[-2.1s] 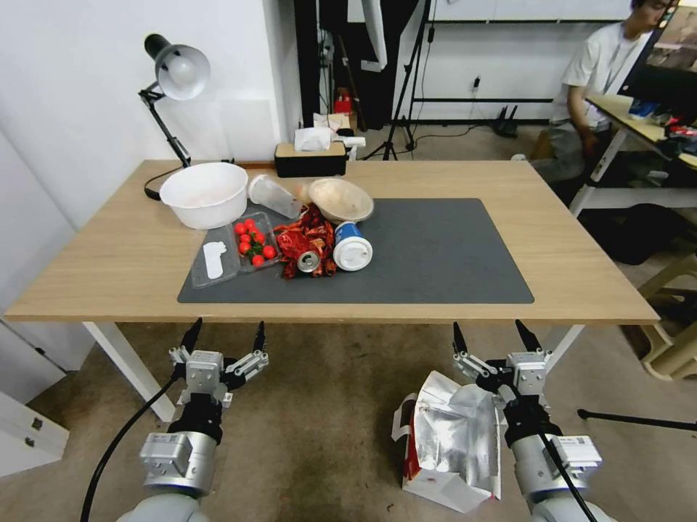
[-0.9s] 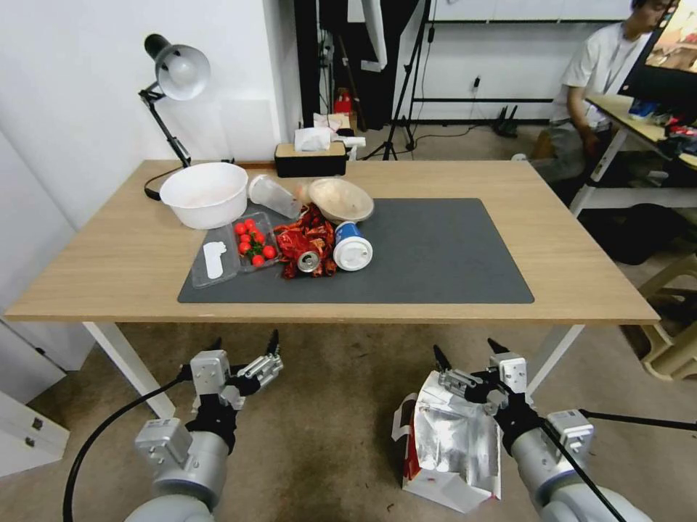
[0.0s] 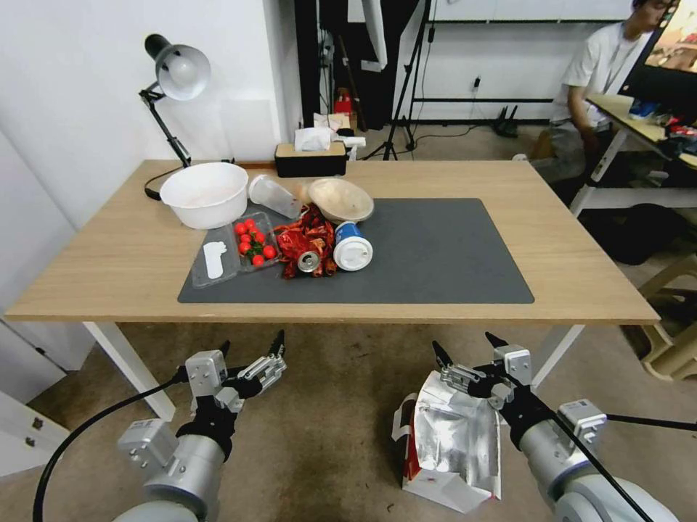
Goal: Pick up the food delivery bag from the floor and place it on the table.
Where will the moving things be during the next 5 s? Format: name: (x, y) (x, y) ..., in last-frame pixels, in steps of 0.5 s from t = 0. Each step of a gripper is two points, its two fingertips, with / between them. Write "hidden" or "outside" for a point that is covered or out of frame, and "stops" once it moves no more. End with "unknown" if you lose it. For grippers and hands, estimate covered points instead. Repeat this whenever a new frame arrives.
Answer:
white and red delivery bag: (450, 444) (450, 443) (452, 441) (453, 439) (456, 437) (458, 435) (460, 432) (462, 428) (465, 425) (467, 422) (470, 419)

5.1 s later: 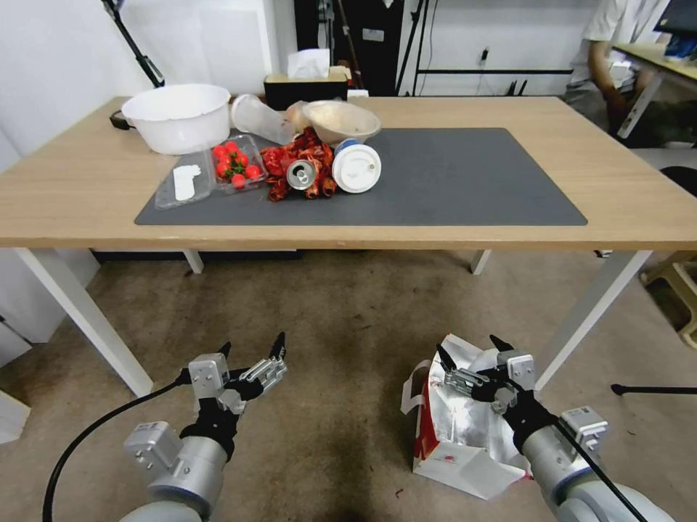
white and red delivery bag: (470, 419) (472, 415) (474, 412) (476, 408) (479, 405) (481, 402) (484, 398) (489, 395) stops
robot's right gripper: (491, 337)/(439, 346) (492, 337)/(440, 346) (491, 336)/(440, 345) (492, 336)/(441, 346) (492, 336)/(441, 346) (493, 336)/(442, 346) (493, 336)/(442, 346) (493, 336)/(441, 347) (492, 337)/(441, 347) (511, 328)/(459, 339) (575, 319)/(521, 330)

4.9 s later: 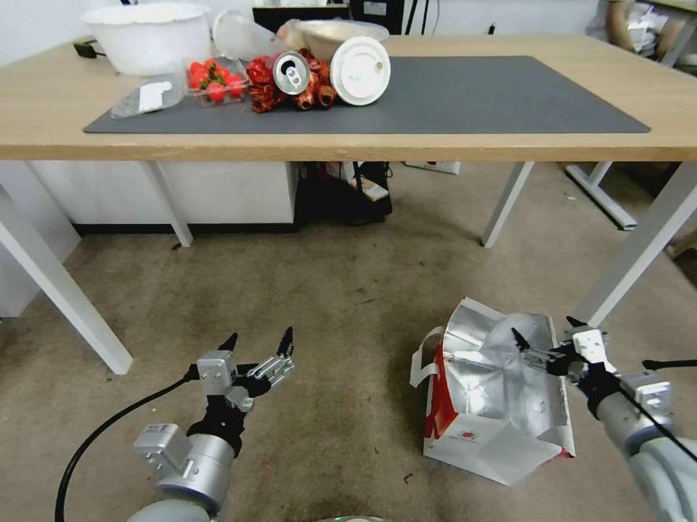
white and red delivery bag: (493, 391) (493, 391) (493, 391) (493, 391) (495, 392) (499, 391) (495, 388) (475, 398) (458, 422) (457, 432) (453, 436)
robot's left gripper: (239, 335)/(292, 329) (249, 334)/(300, 330) (248, 335)/(299, 332) (244, 335)/(296, 331) (246, 336)/(297, 331) (243, 335)/(293, 330) (234, 332)/(285, 325) (225, 327)/(275, 317) (217, 325)/(268, 313) stops
robot's right gripper: (566, 318)/(513, 330) (604, 321)/(547, 327) (587, 330)/(538, 336) (559, 337)/(525, 342) (545, 340)/(536, 341) (529, 330)/(528, 330) (490, 300)/(490, 301) (474, 314)/(474, 314) (484, 342)/(484, 342) (482, 351)/(482, 351) (476, 365)/(476, 365)

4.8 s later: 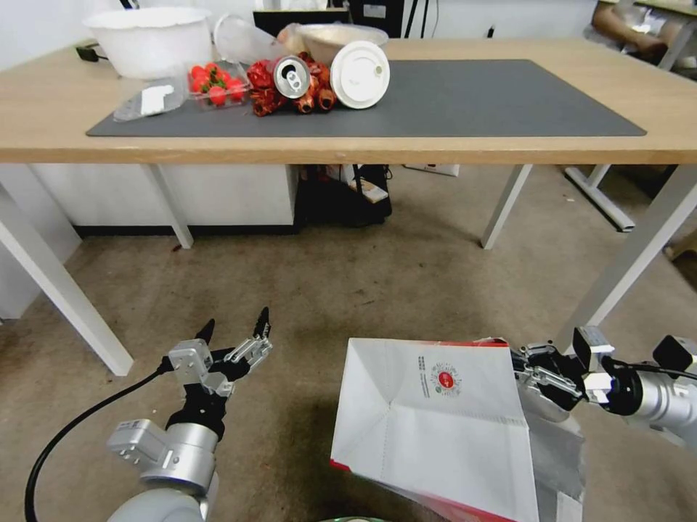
robot's right gripper: (479, 359)/(479, 359) (473, 368)/(473, 368) (473, 368)/(473, 368) (472, 367)/(472, 367) (474, 366)/(474, 367) (474, 367)/(474, 367) (473, 366)/(473, 366) (473, 368)/(473, 368) stops

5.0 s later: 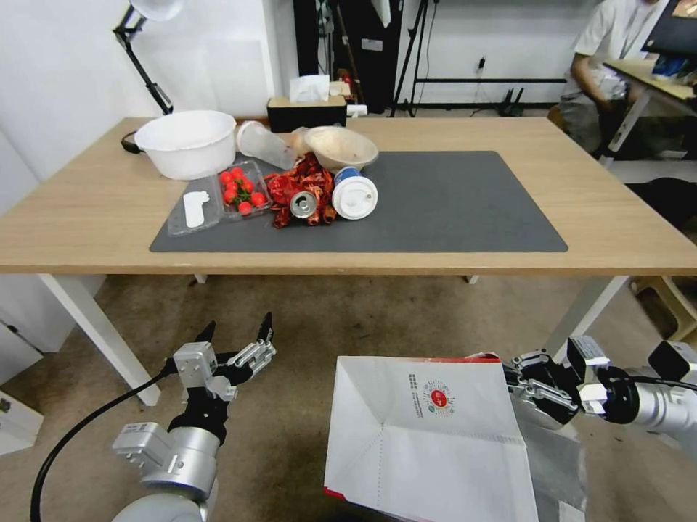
white and red delivery bag: (451, 444) (451, 444) (452, 444) (452, 444) (452, 444) (451, 445) (451, 445) (451, 444) (458, 419) (470, 377) (502, 276)
robot's right gripper: (472, 373)/(472, 373) (471, 374)/(472, 375) (472, 375)/(472, 375) (472, 375)/(473, 375) (472, 376)/(472, 376) (472, 377)/(472, 378) (471, 377)/(472, 378) (471, 376)/(471, 376) (474, 362)/(474, 363) (523, 287)/(523, 287) (591, 128)/(591, 128)

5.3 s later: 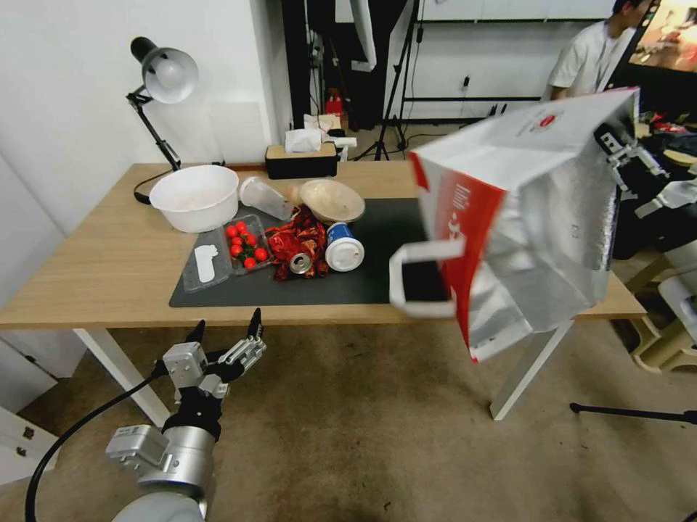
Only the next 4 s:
white and red delivery bag: (521, 215) (523, 207) (529, 202) (533, 196) (535, 186) (531, 176) (522, 176) (515, 178) (515, 178)
robot's right gripper: (594, 122)/(594, 122) (590, 139)/(590, 139) (586, 142)/(586, 142) (600, 142)/(600, 142) (606, 144)/(596, 136) (625, 144)/(595, 128) (624, 149)/(590, 134) (623, 159)/(577, 156) (581, 219)/(530, 228)

